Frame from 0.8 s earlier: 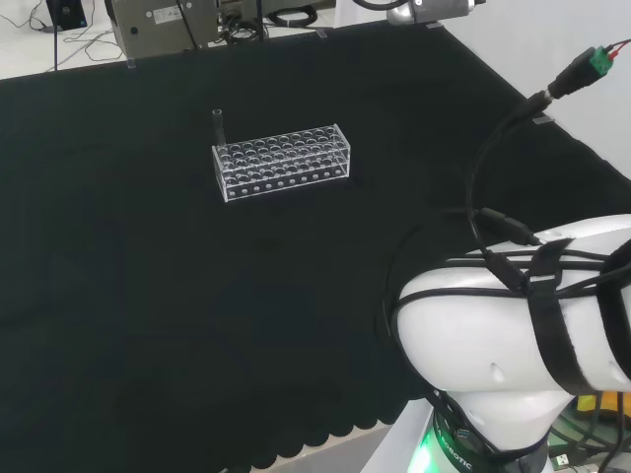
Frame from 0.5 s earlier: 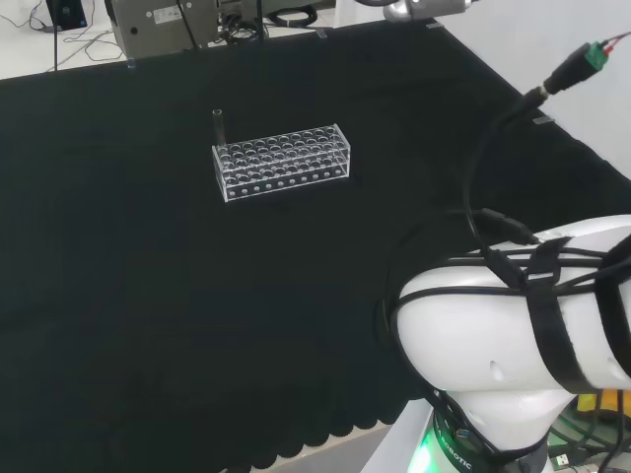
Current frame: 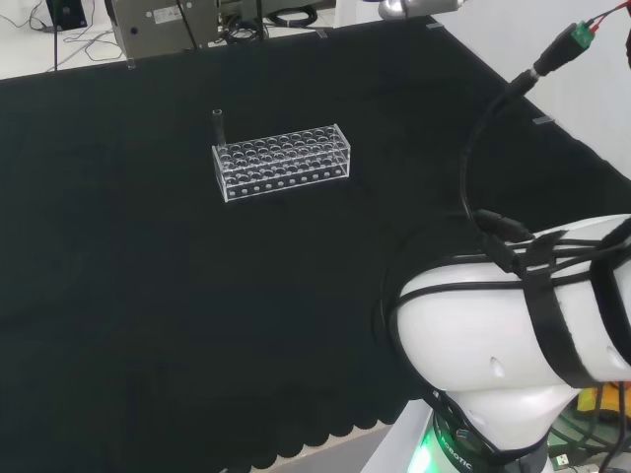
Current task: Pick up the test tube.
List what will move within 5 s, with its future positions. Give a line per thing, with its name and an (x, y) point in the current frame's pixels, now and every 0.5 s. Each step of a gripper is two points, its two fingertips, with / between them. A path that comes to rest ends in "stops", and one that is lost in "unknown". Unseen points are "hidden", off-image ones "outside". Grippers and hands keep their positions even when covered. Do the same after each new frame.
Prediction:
robot gripper: outside outside outside (255, 20)/(266, 29) (239, 40)/(251, 49) (231, 62)/(244, 71) (216, 83)/(229, 90) (209, 106)/(222, 113) (211, 126)/(224, 133) (212, 132)/(224, 139) (210, 132)/(223, 138)

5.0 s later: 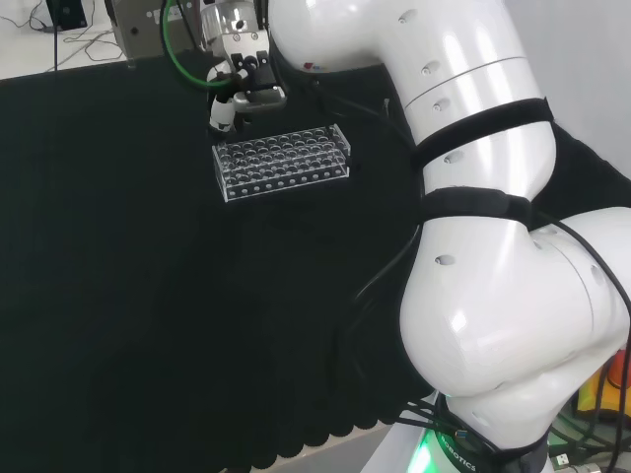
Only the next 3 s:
clear test tube: (221, 142) (221, 142) (223, 142) (223, 142) (221, 142) (218, 133) (218, 126)
robot gripper: (210, 132)/(223, 138) (206, 124)/(219, 129) (212, 126)/(224, 131) (214, 129)/(225, 134) (212, 130)/(222, 135) (209, 118)/(218, 123) (210, 111)/(219, 116)

